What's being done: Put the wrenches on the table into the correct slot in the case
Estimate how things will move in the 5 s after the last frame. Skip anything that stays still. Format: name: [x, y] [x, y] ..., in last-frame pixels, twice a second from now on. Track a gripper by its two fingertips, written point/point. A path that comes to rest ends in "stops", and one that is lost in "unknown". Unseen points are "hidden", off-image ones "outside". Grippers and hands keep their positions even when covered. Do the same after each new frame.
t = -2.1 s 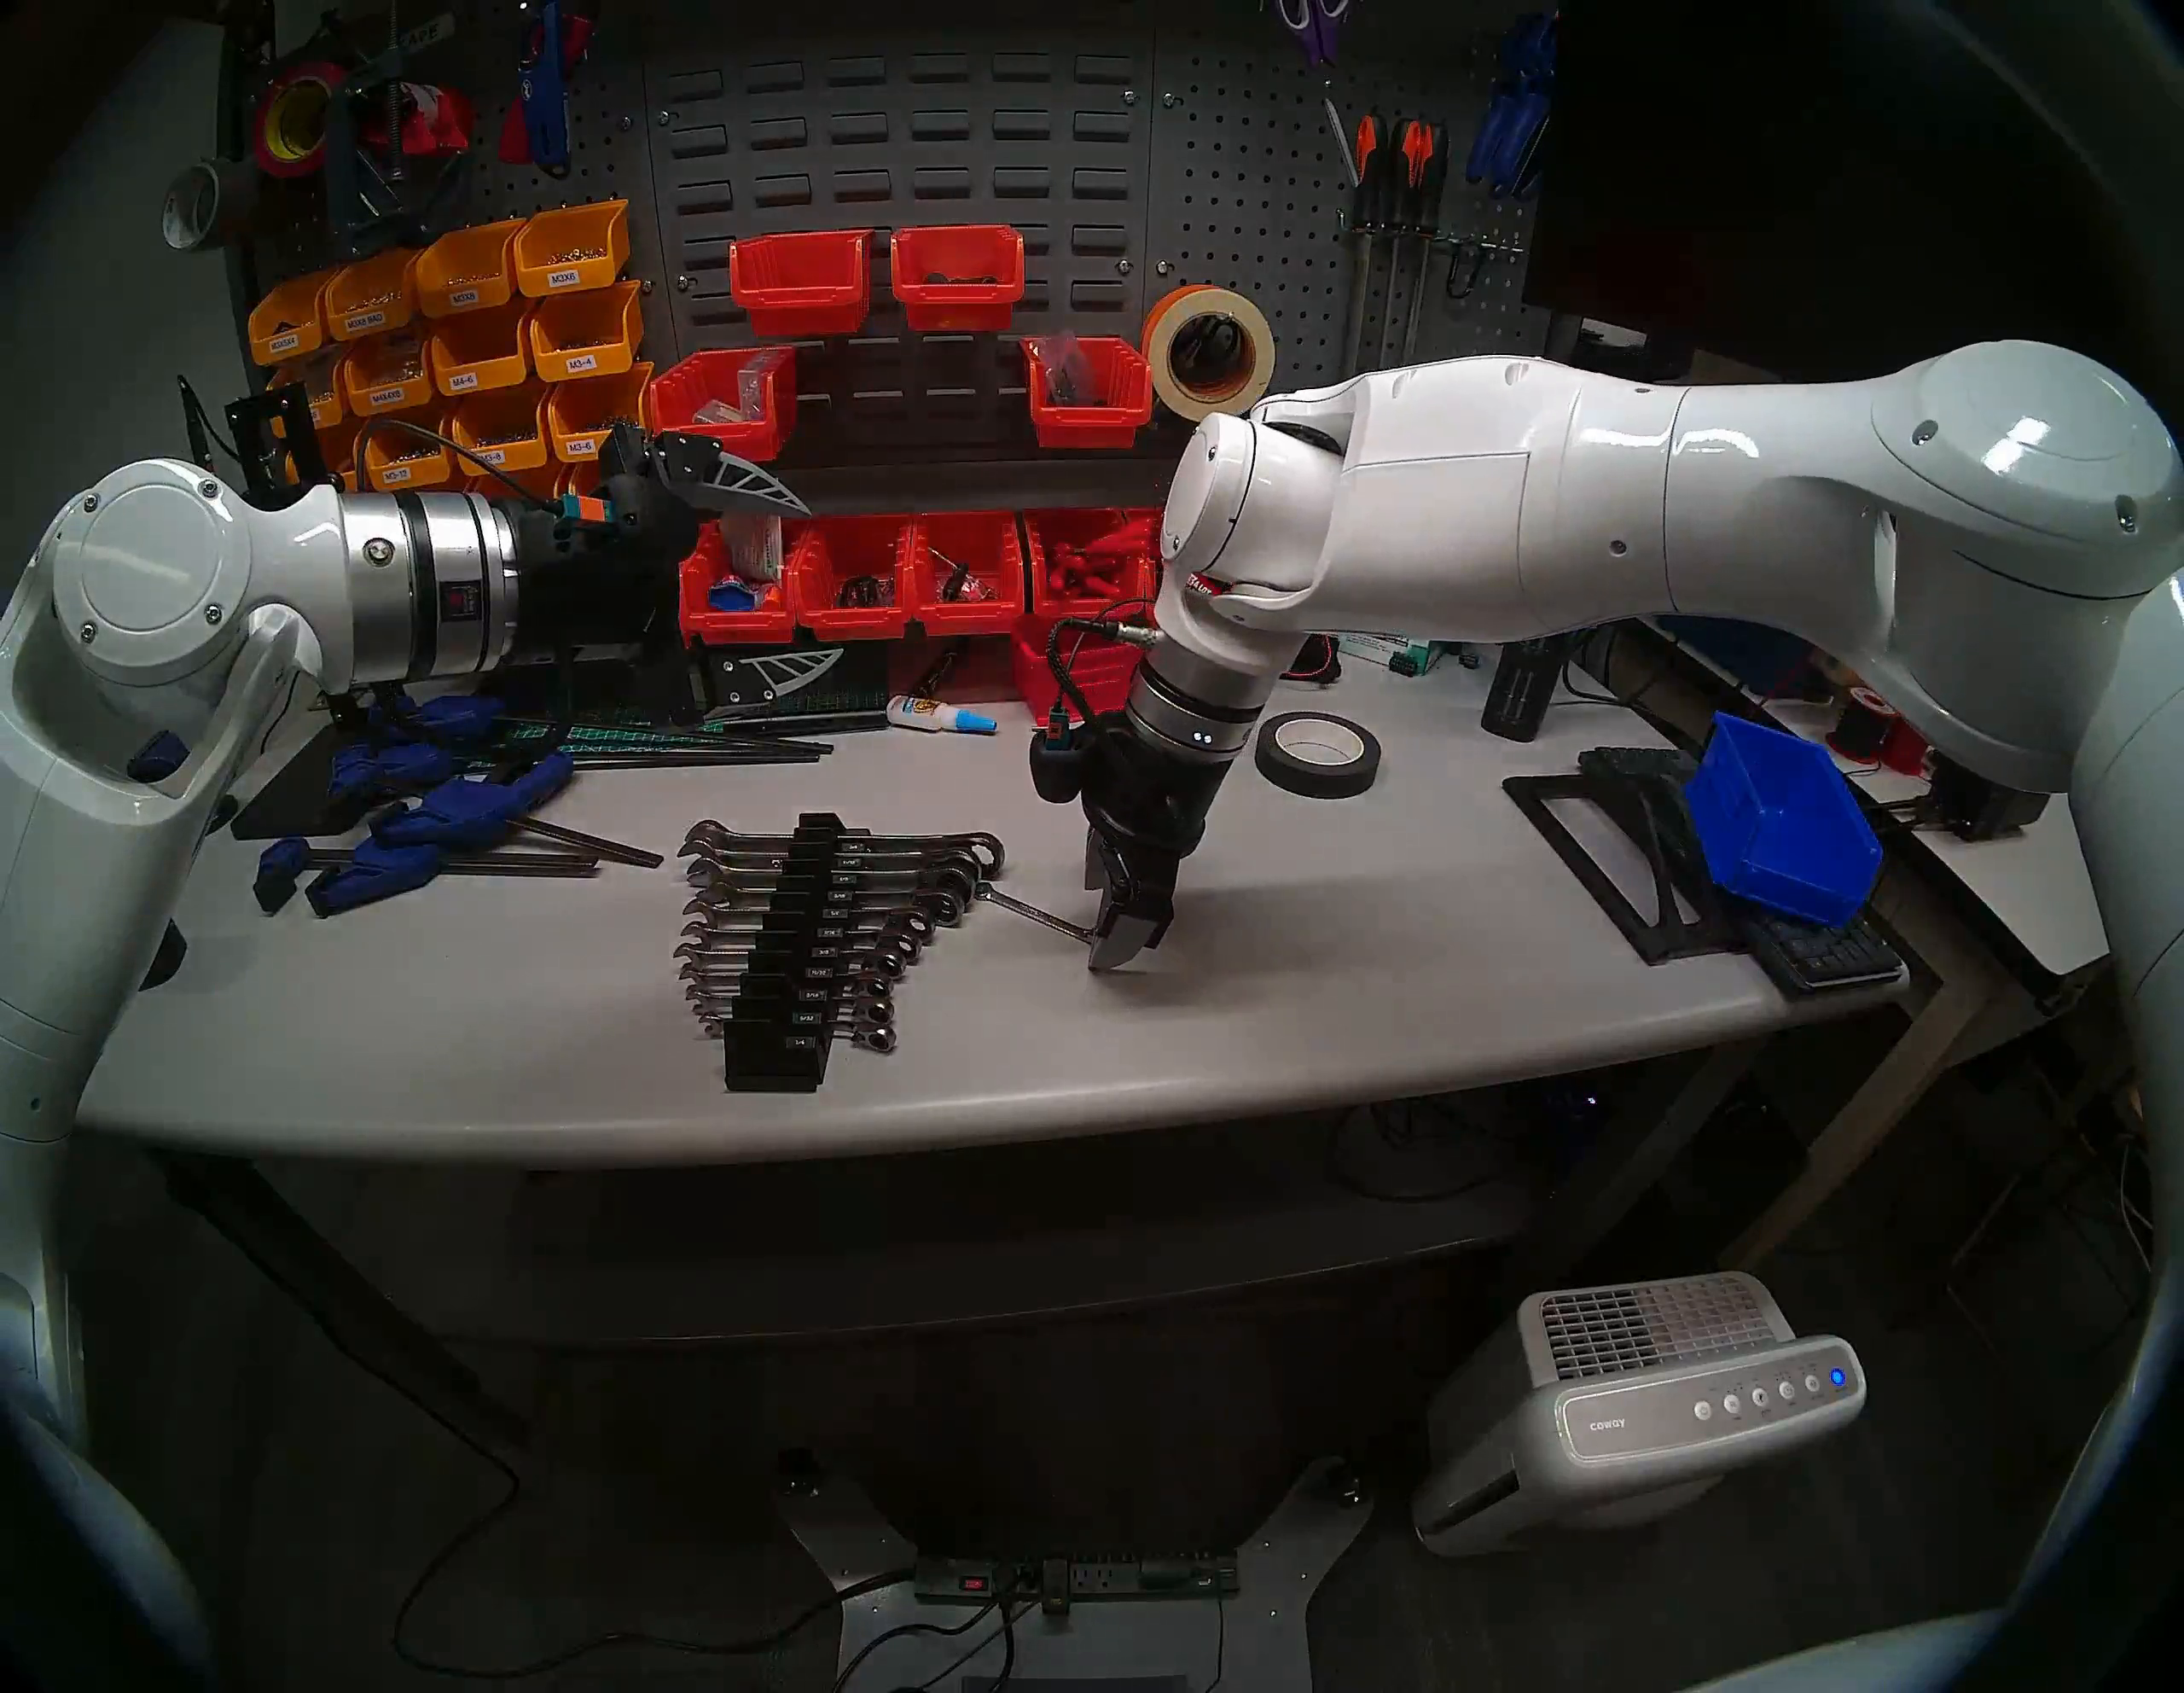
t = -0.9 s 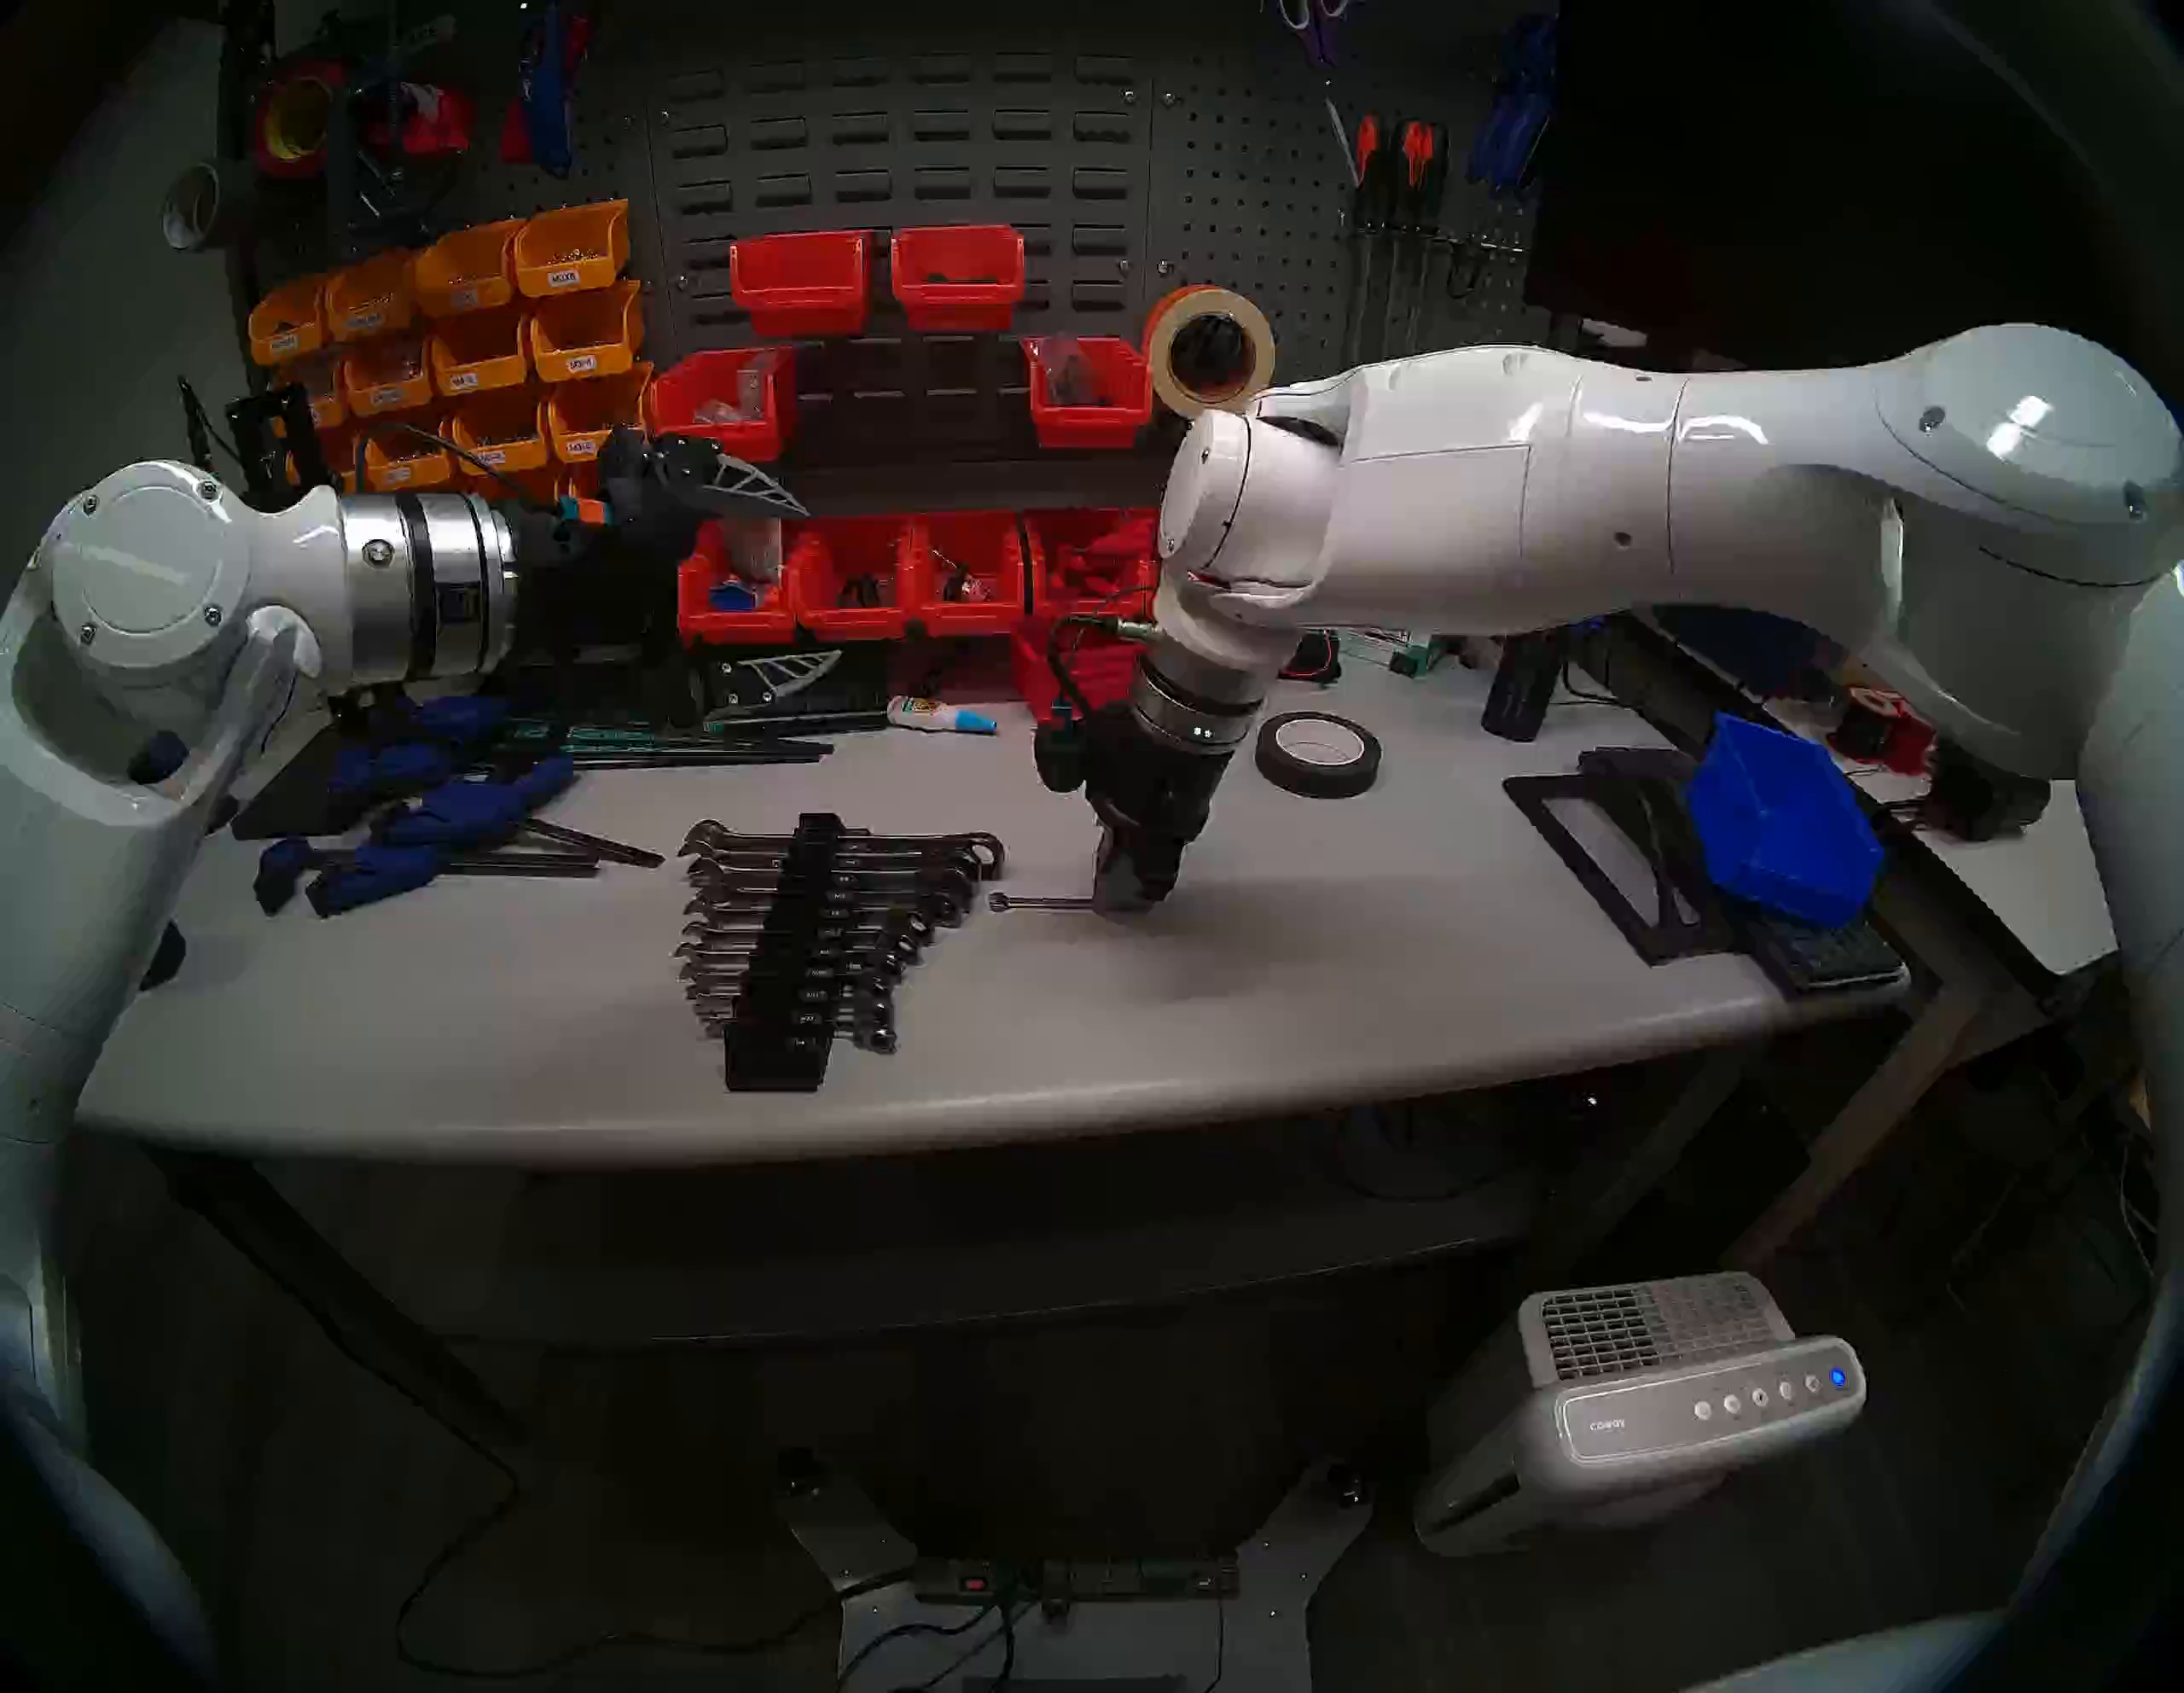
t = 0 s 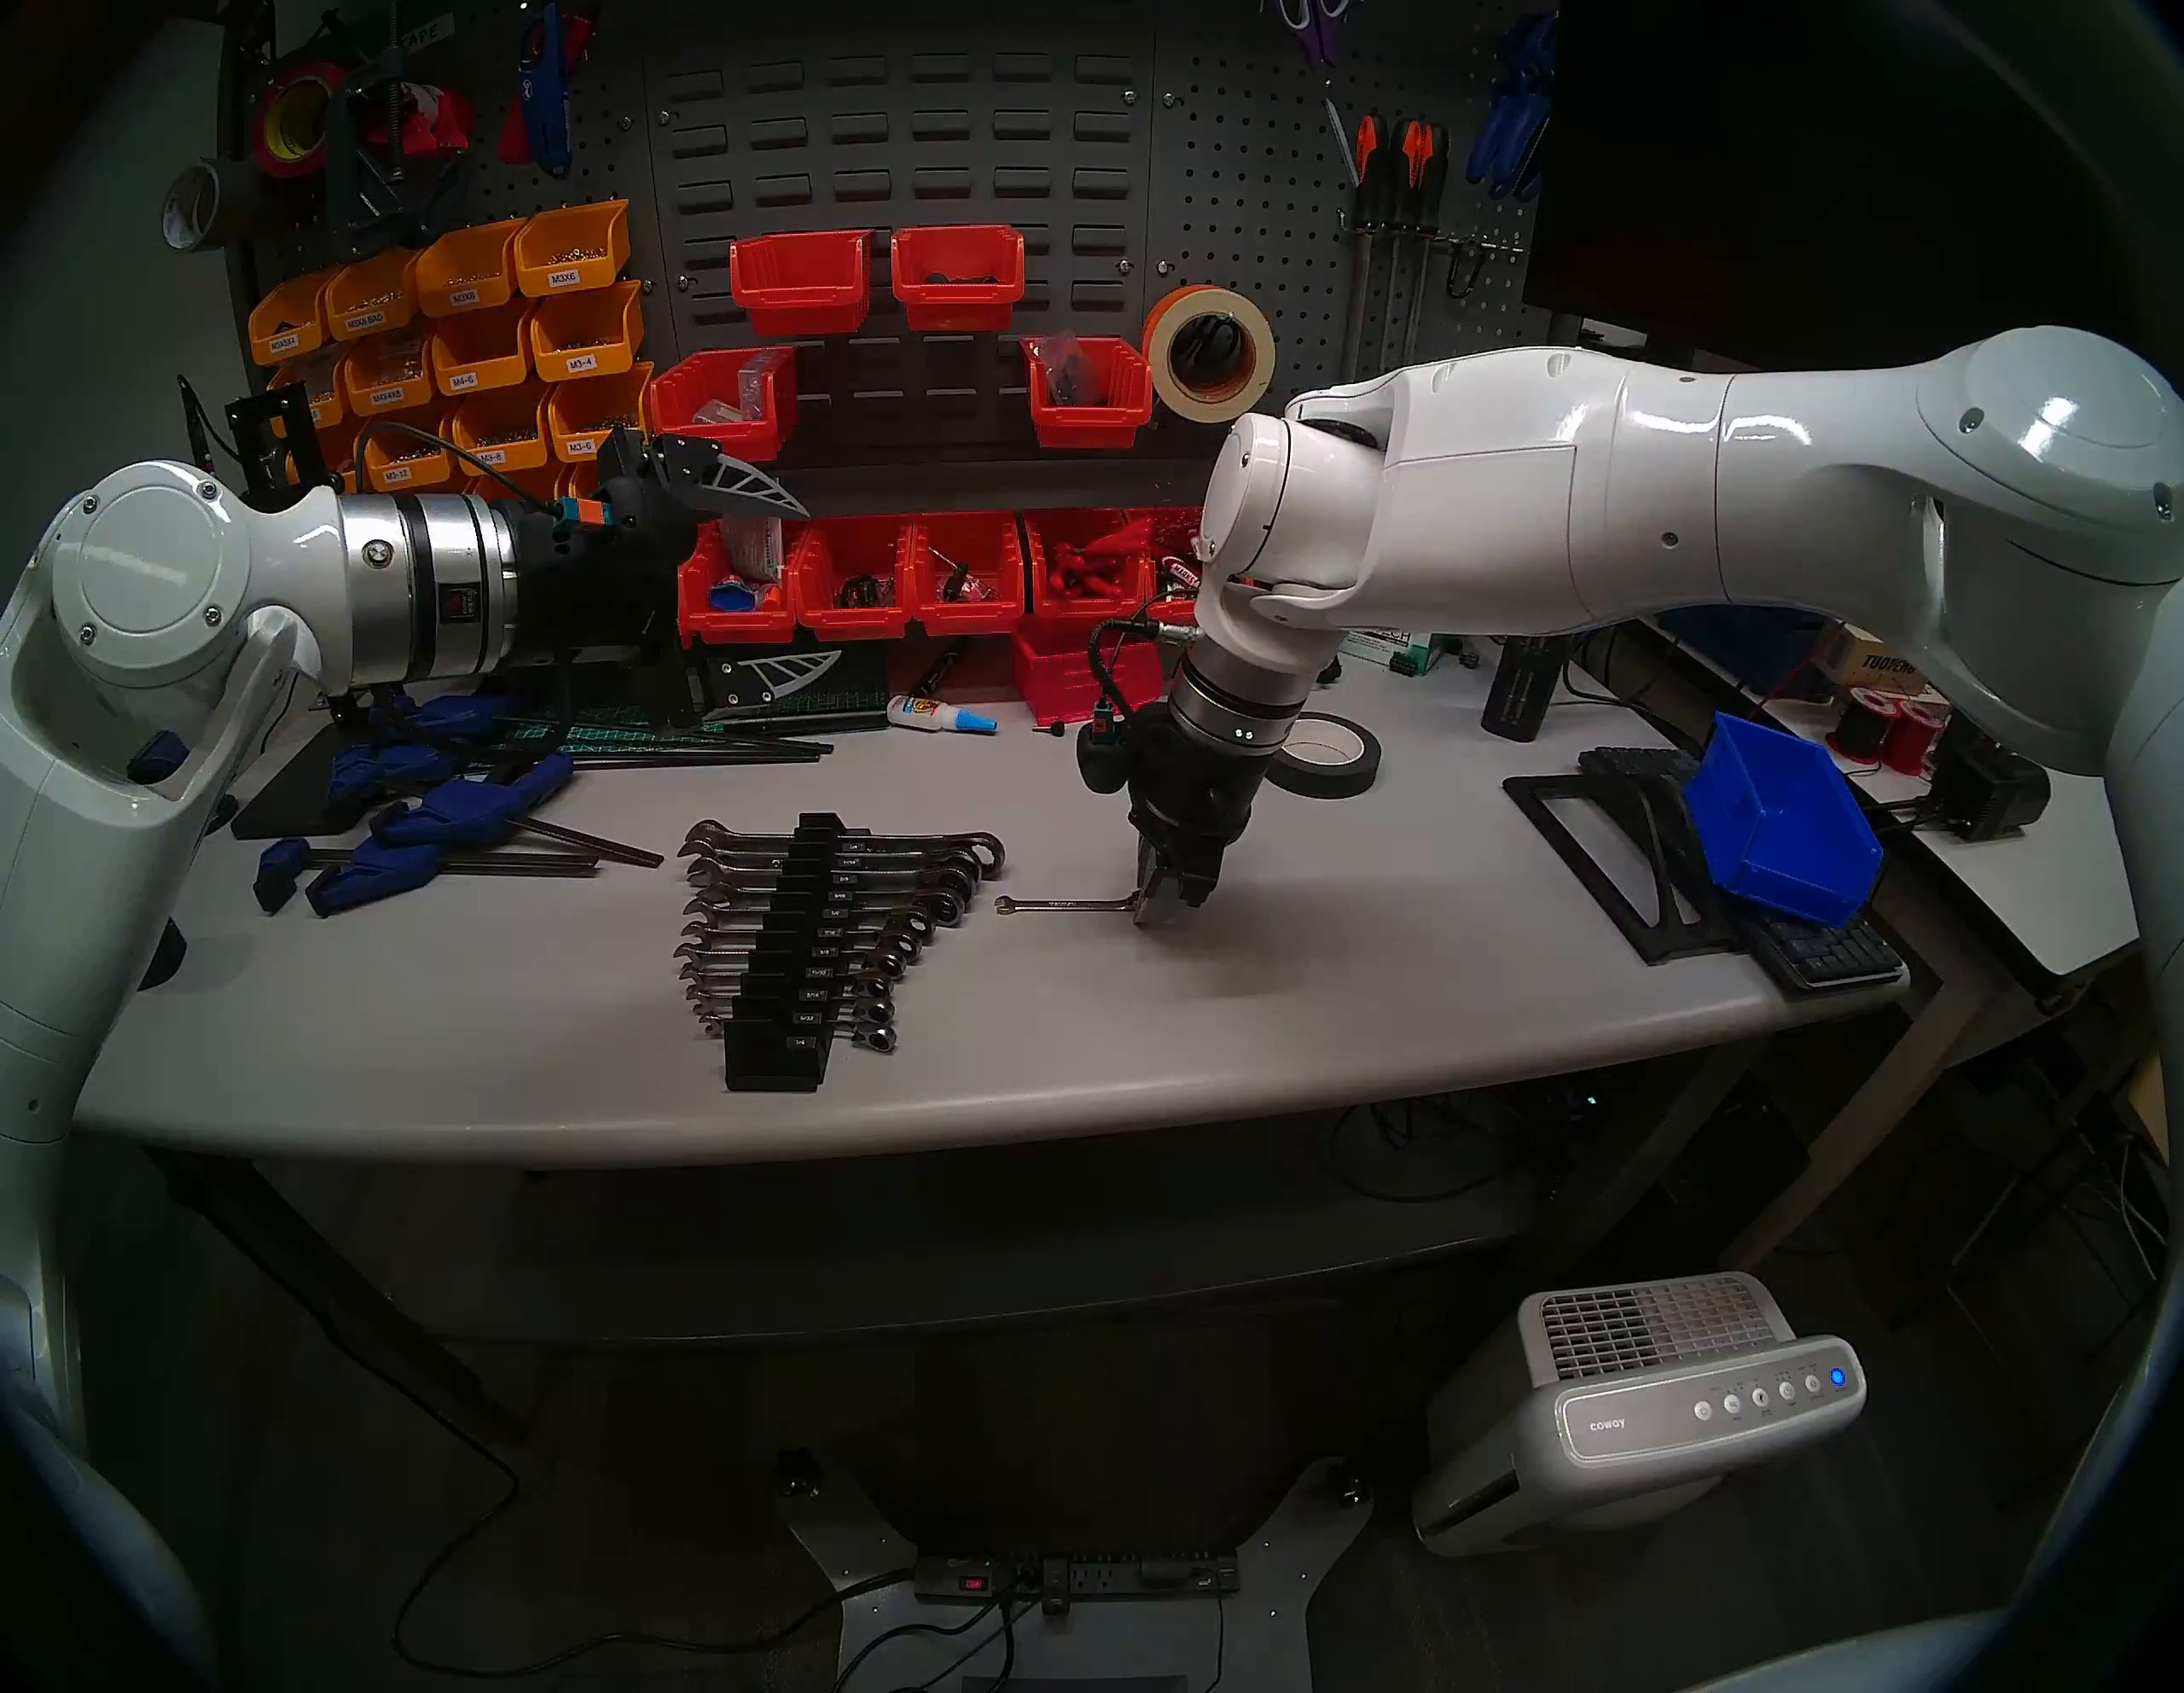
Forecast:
robot's left gripper: [740, 511]/[771, 653] [740, 511]/[771, 652] [740, 511]/[771, 652] [740, 510]/[771, 652] [740, 510]/[771, 652] [740, 510]/[771, 652] [740, 539]/[763, 678] [743, 723]/[743, 728] [722, 859]/[722, 864] [744, 865]/[742, 869] [756, 870]/[755, 874]
robot's right gripper: [1159, 851]/[1162, 892] [1167, 847]/[1170, 888] [1173, 858]/[1173, 869] [1176, 864]/[1176, 866] [1184, 868]/[1185, 870] stops

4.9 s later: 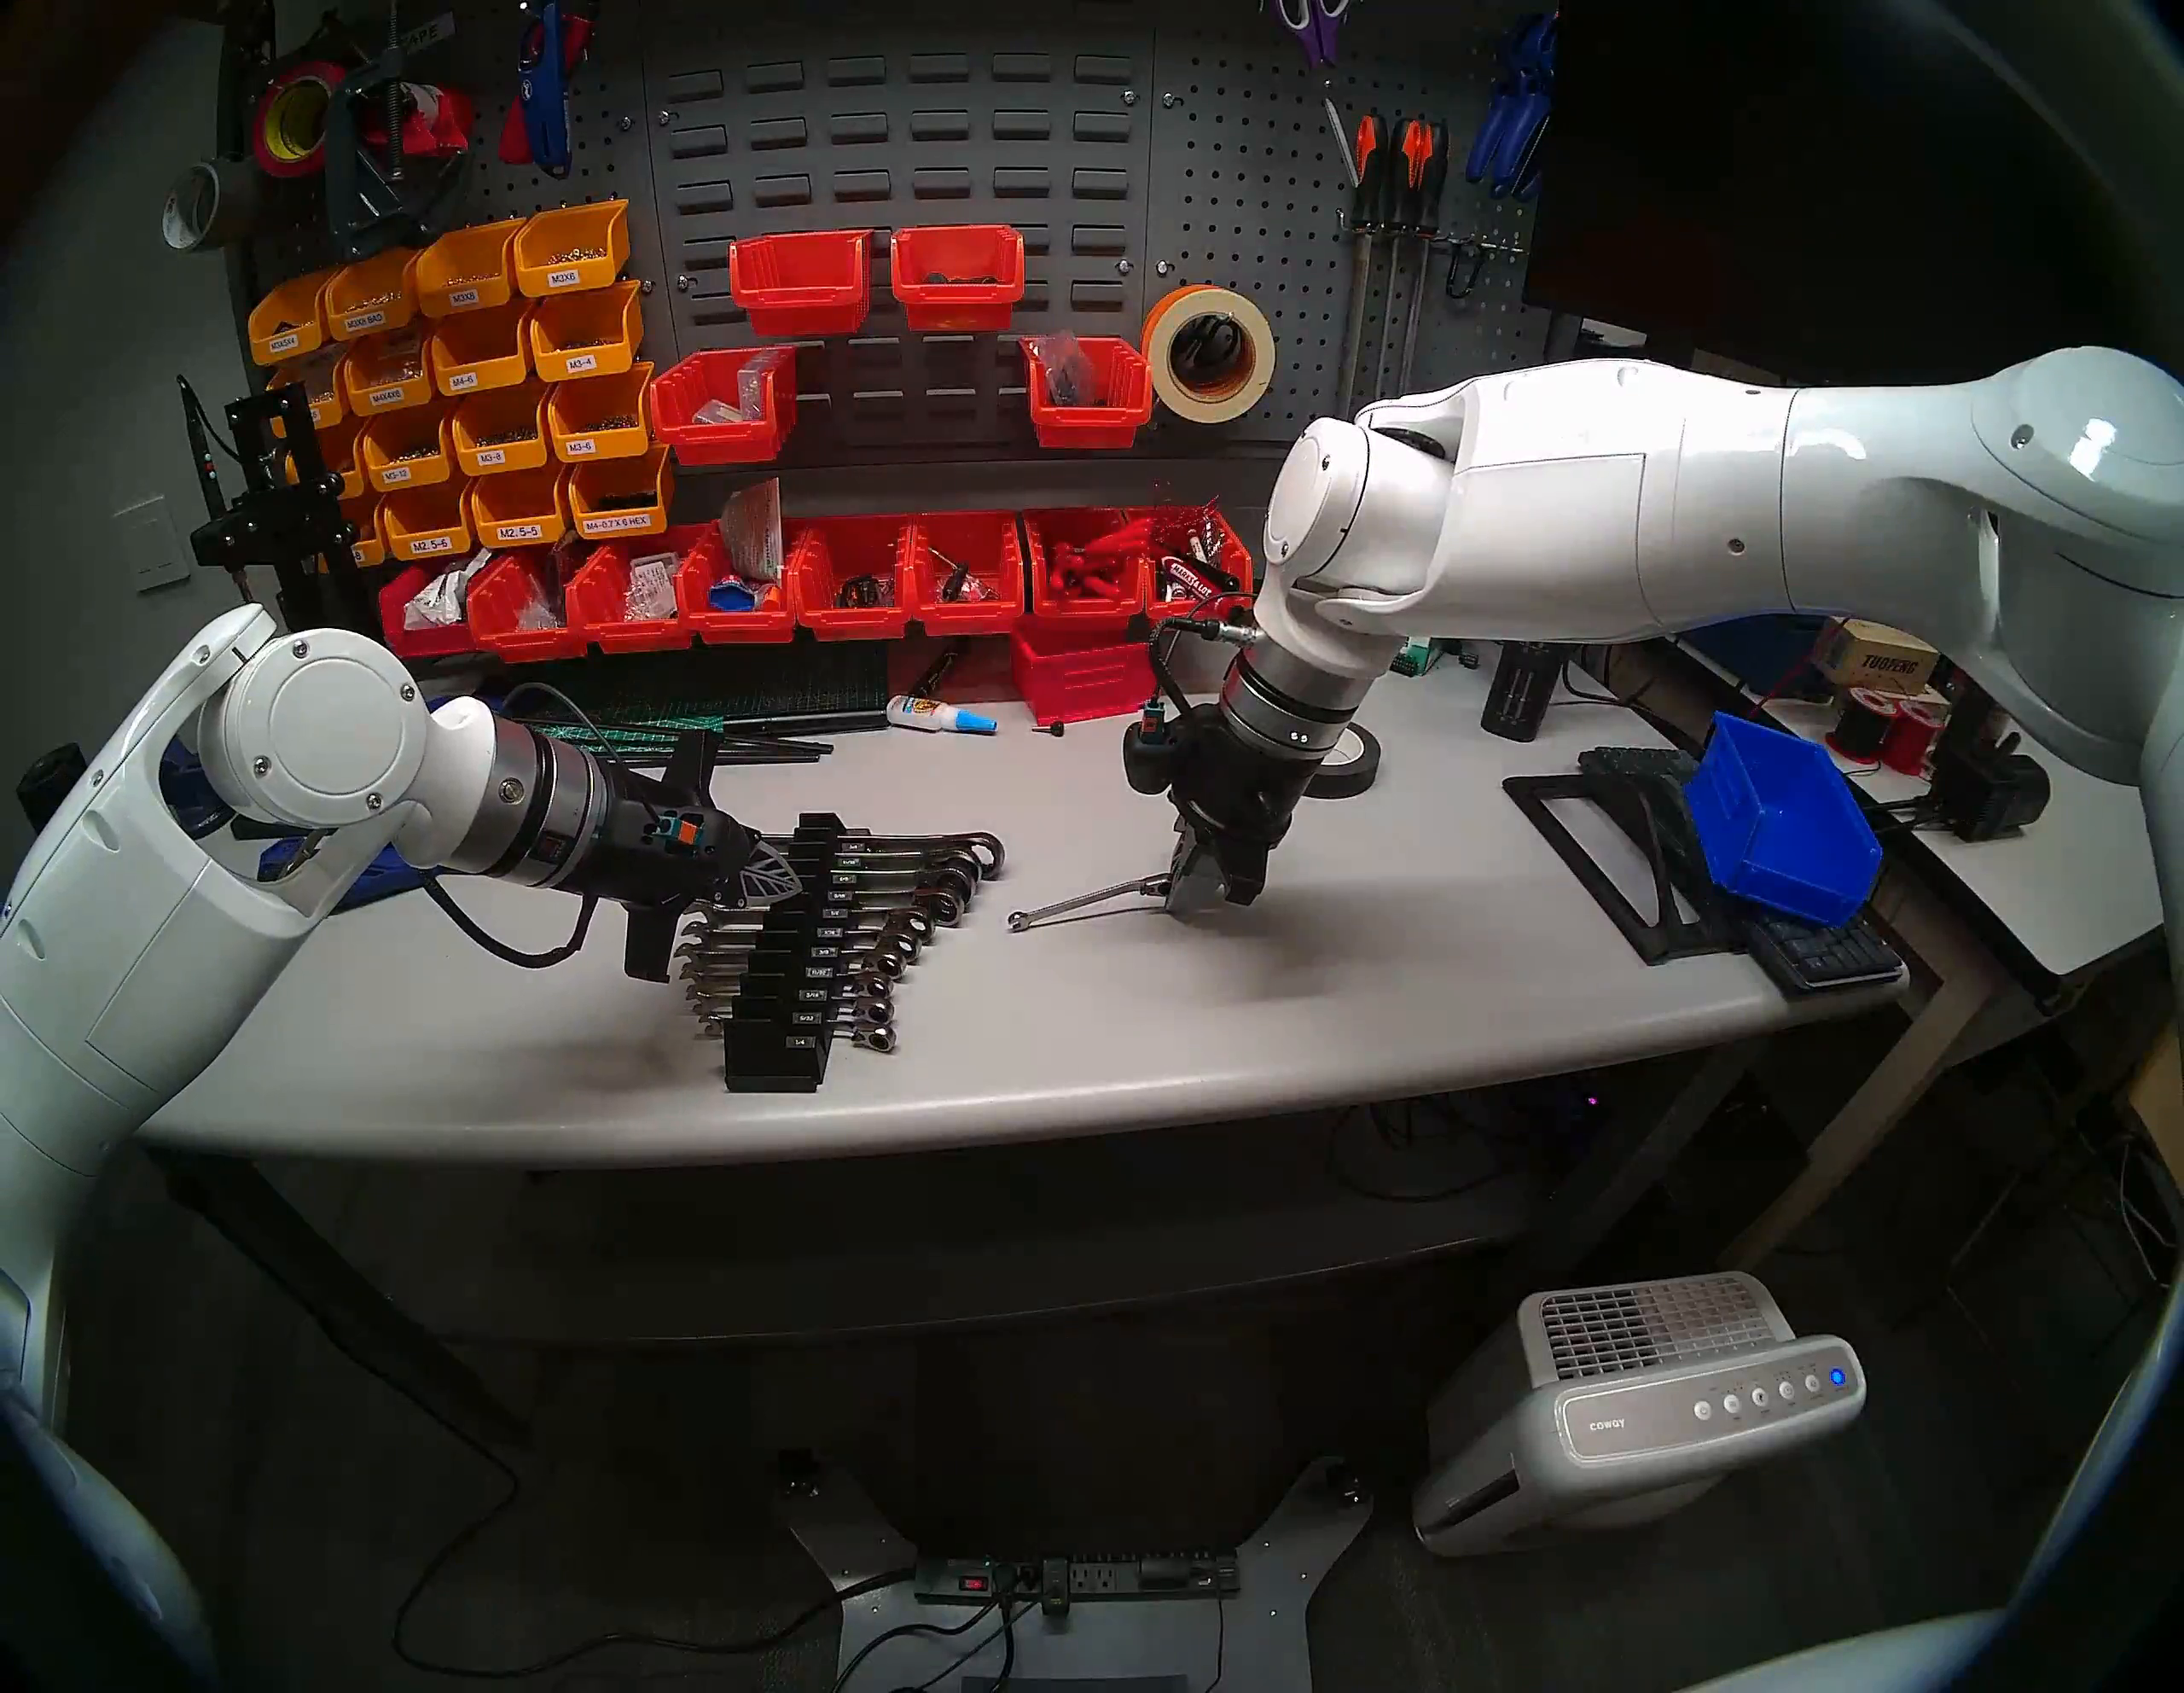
small silver wrench: [1092, 901] [1095, 905] [1100, 905] [1102, 906] [1102, 908] [1094, 916] [1073, 935] [1061, 943] stops
black wrench case with wrenches: [809, 942] [809, 942] [817, 925] [827, 902] [831, 883] stops
robot's left gripper: [755, 871]/[754, 876] [768, 864]/[767, 869] [775, 859]/[774, 864] [789, 837]/[789, 841] [796, 815]/[796, 819] [784, 734]/[785, 744] [751, 662]/[770, 790] [795, 816]/[781, 949] [865, 854]/[865, 982] [903, 880]/[912, 968] [955, 904]/[959, 977]
robot's right gripper: [1195, 875]/[1195, 877] [1198, 877]/[1198, 880] [1203, 881]/[1203, 883] [1208, 884]/[1208, 886] [1208, 884]/[1208, 886] [1208, 891]/[1208, 893] [1188, 912]/[1189, 915] [1169, 919]/[1169, 922] stops

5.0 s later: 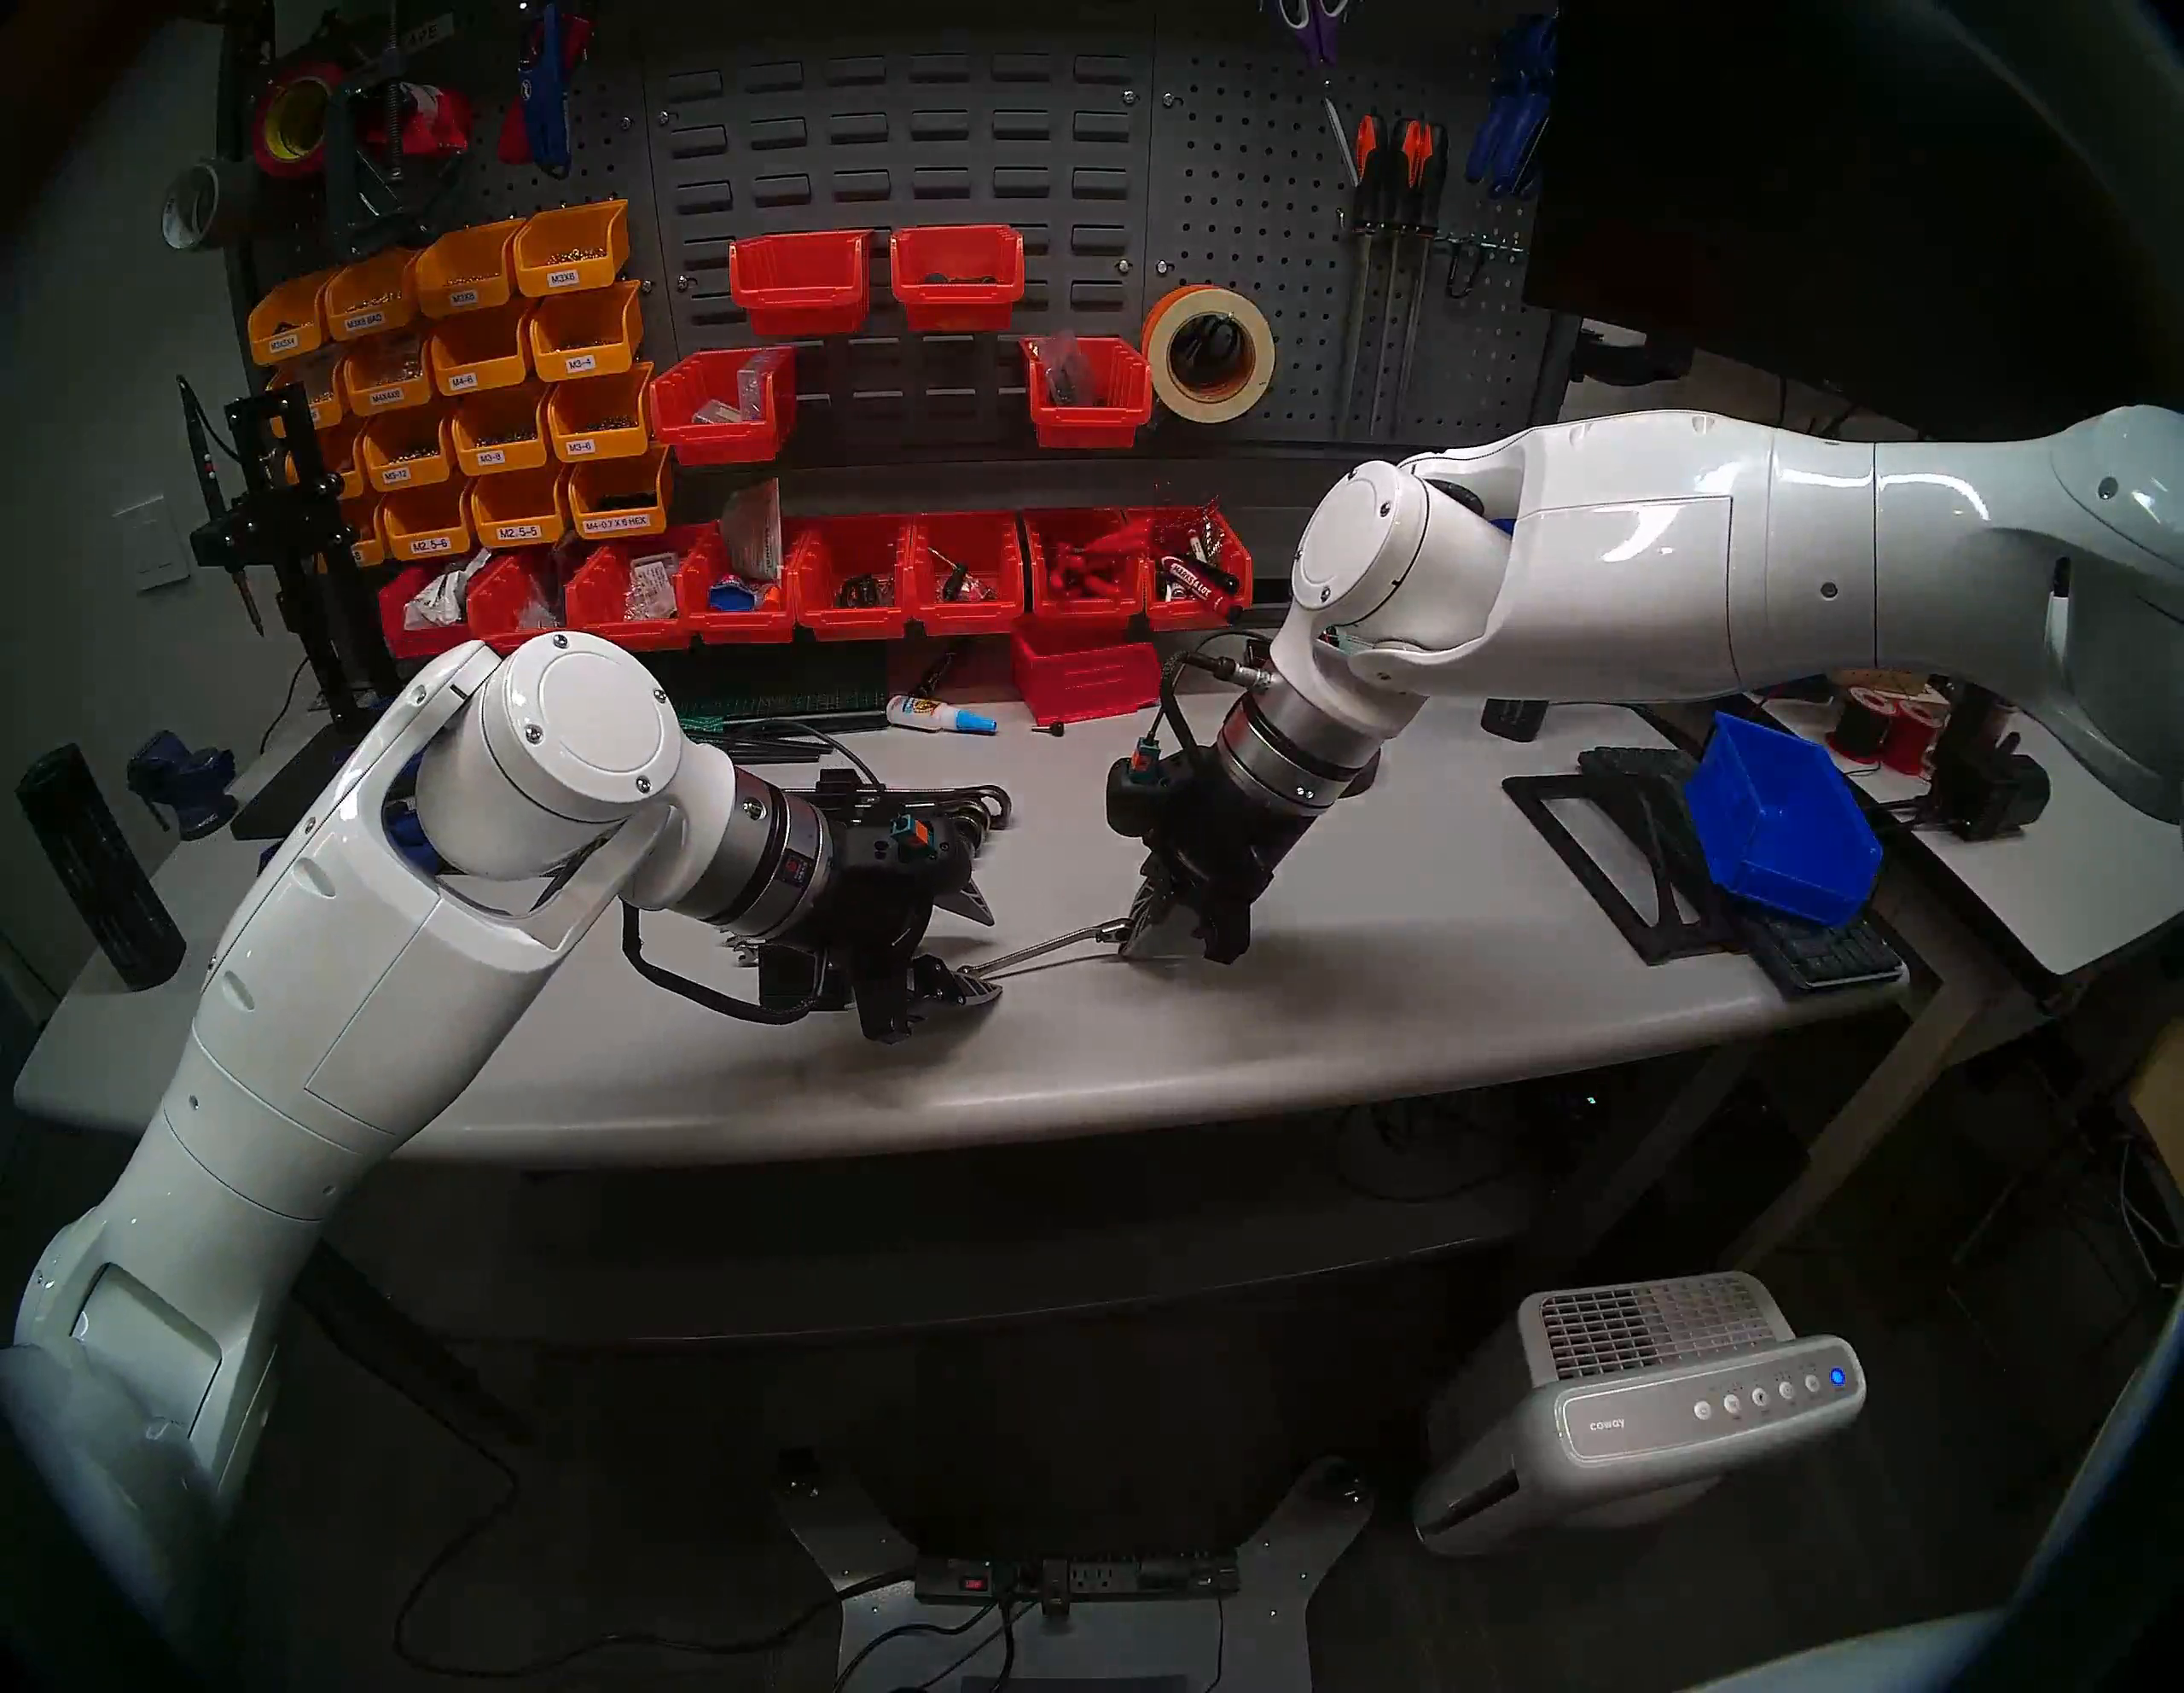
small silver wrench: [1048, 946] [1041, 935] [1031, 952] [1004, 920] [968, 901] [896, 935] [849, 949] [819, 949] stops
robot's left gripper: [955, 904]/[959, 977] [949, 917]/[950, 956] [941, 930]/[941, 934] [924, 891]/[924, 895] [877, 881]/[877, 886] [797, 904]/[797, 908] [713, 934]/[713, 939] [694, 922]/[694, 926] [700, 906]/[699, 910] [696, 916]/[696, 920] [703, 924]/[702, 928]

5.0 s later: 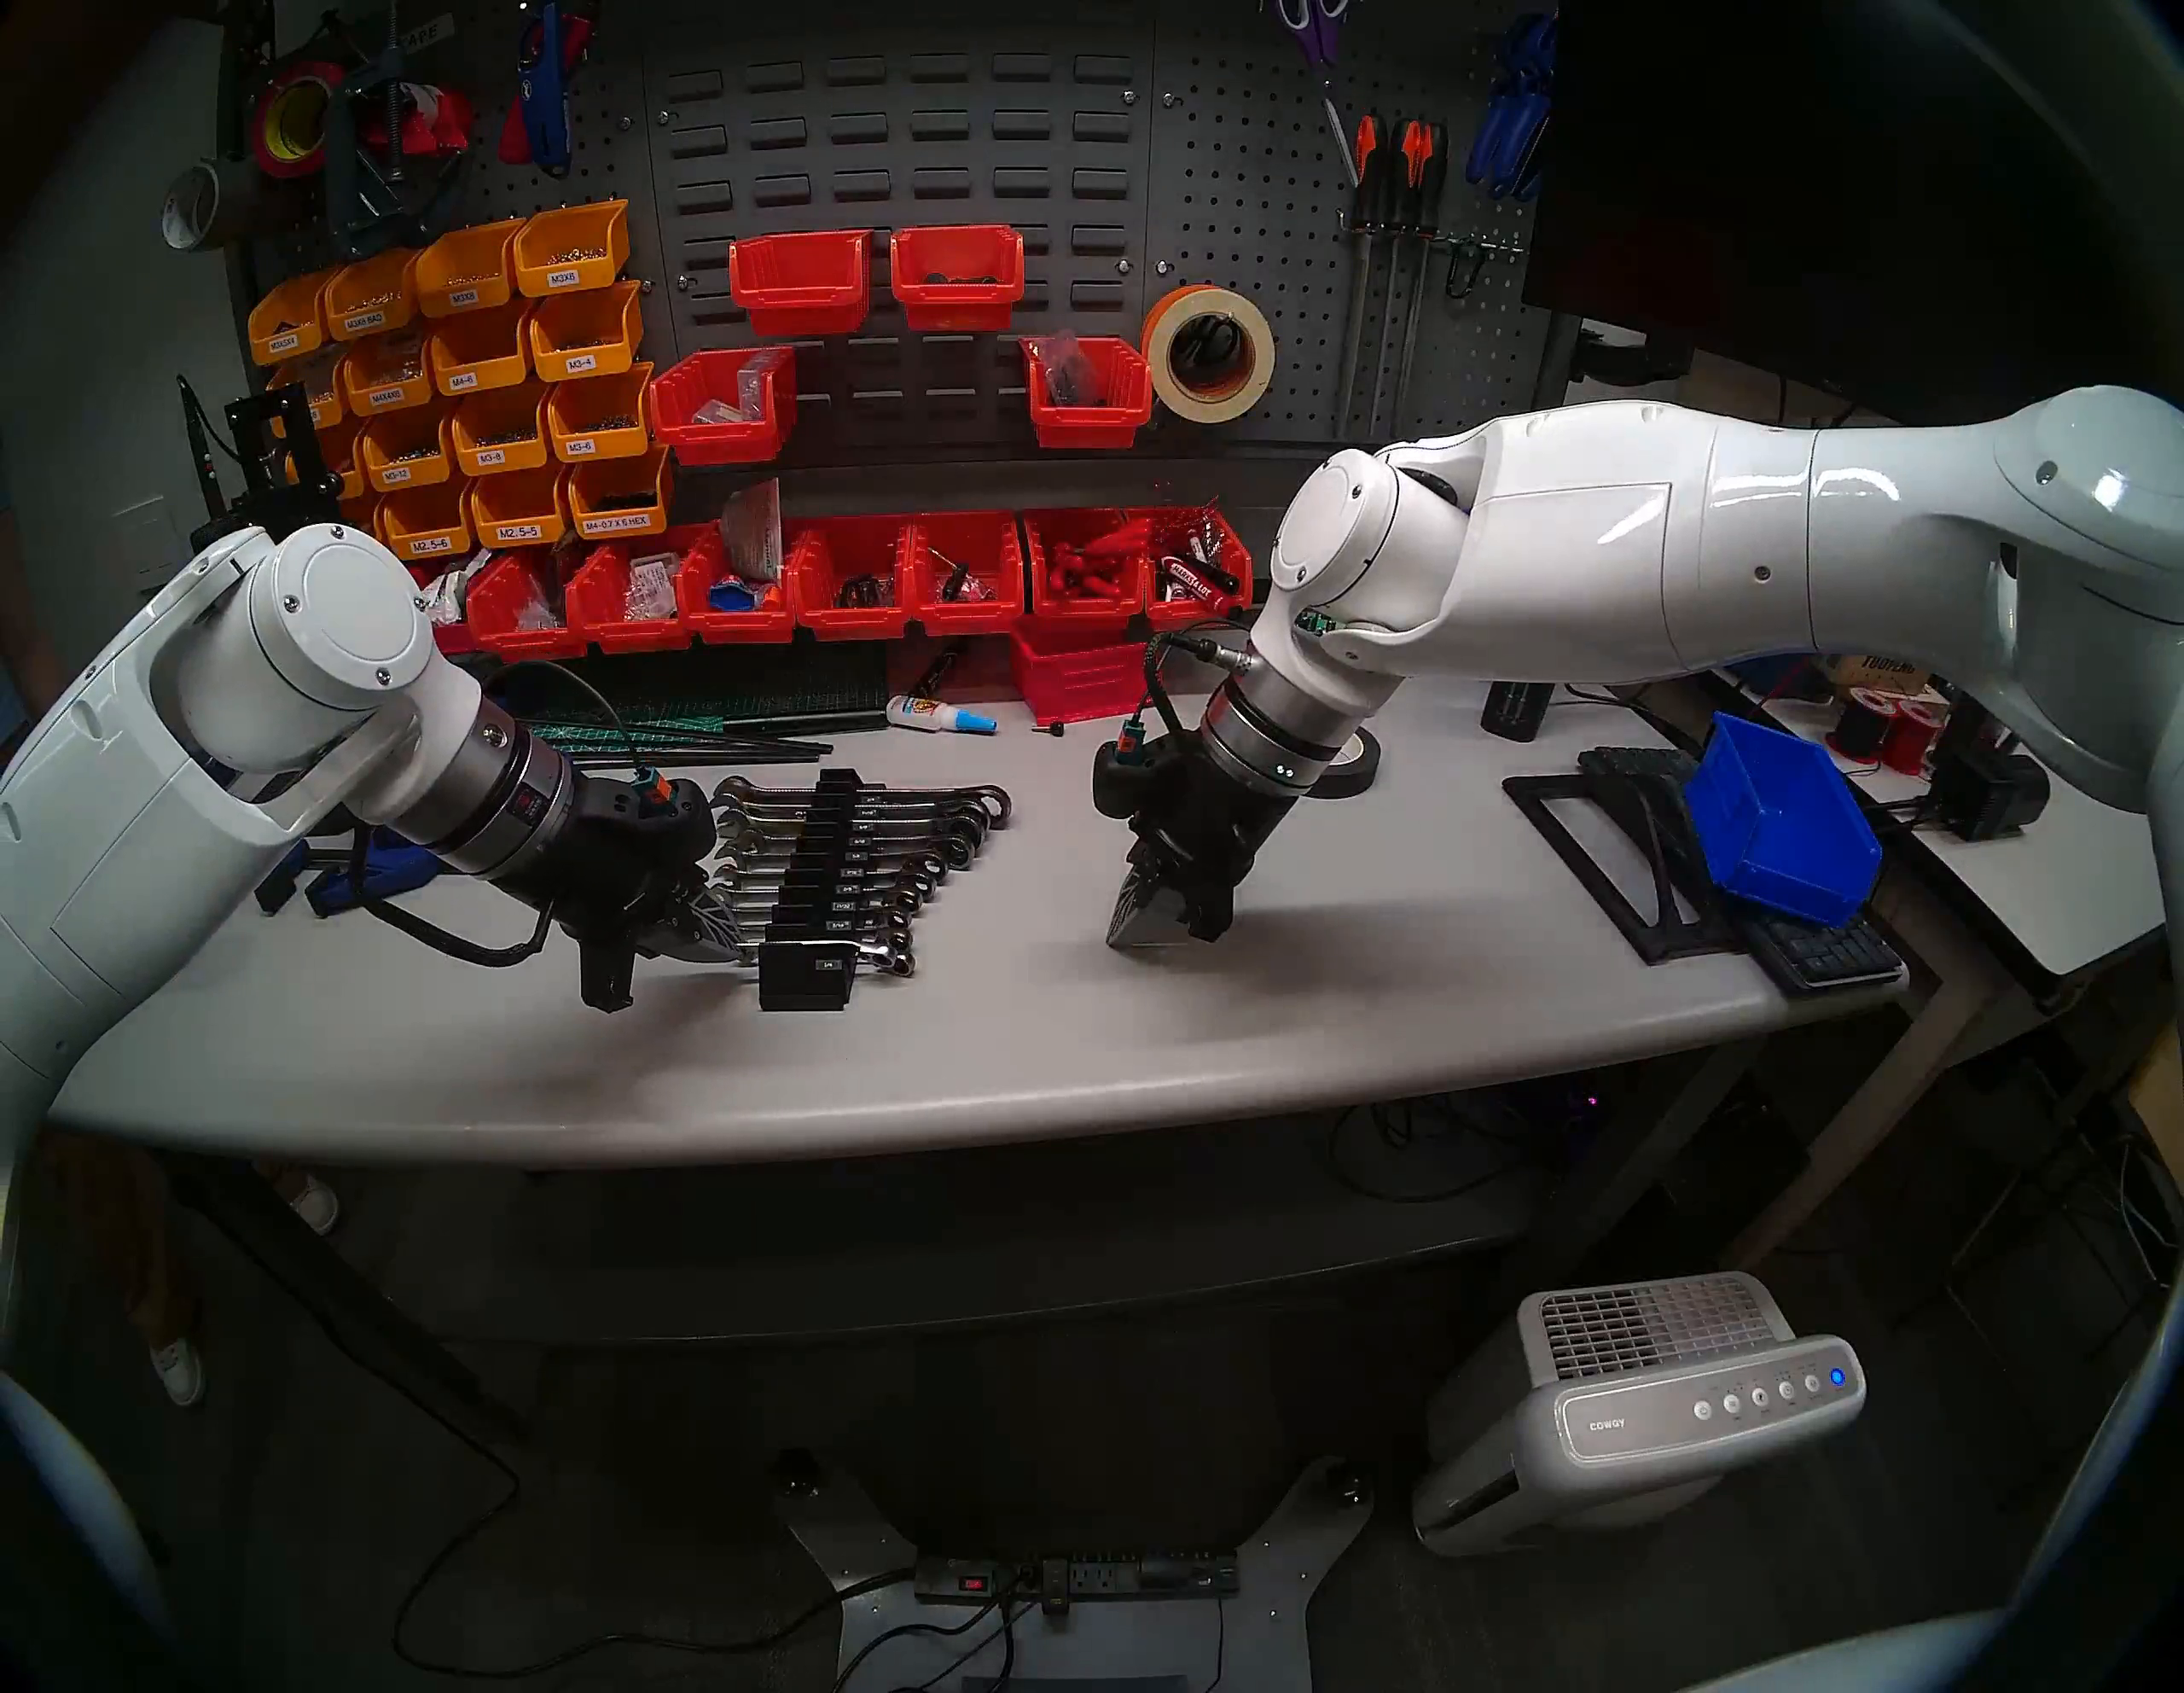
robot's left gripper: [703, 924]/[702, 928] [714, 911]/[714, 915] [711, 930]/[711, 934] [715, 917]/[715, 922] [715, 926]/[713, 942] [713, 853]/[697, 961] [733, 747]/[728, 867] [745, 735]/[757, 855] stops

